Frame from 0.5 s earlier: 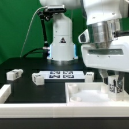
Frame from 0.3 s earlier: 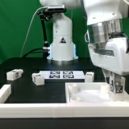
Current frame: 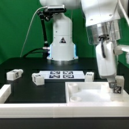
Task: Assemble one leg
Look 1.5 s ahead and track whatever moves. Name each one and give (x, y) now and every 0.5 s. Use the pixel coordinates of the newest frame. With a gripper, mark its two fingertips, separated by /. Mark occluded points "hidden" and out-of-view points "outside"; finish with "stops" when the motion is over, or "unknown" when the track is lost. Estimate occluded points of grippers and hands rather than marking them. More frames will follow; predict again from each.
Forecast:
white table leg with tags: (118, 88) (116, 88) (115, 88) (115, 88)
gripper: (114, 84)/(114, 87) (115, 83)/(111, 86) (115, 82)/(108, 88) (115, 81)/(107, 89)

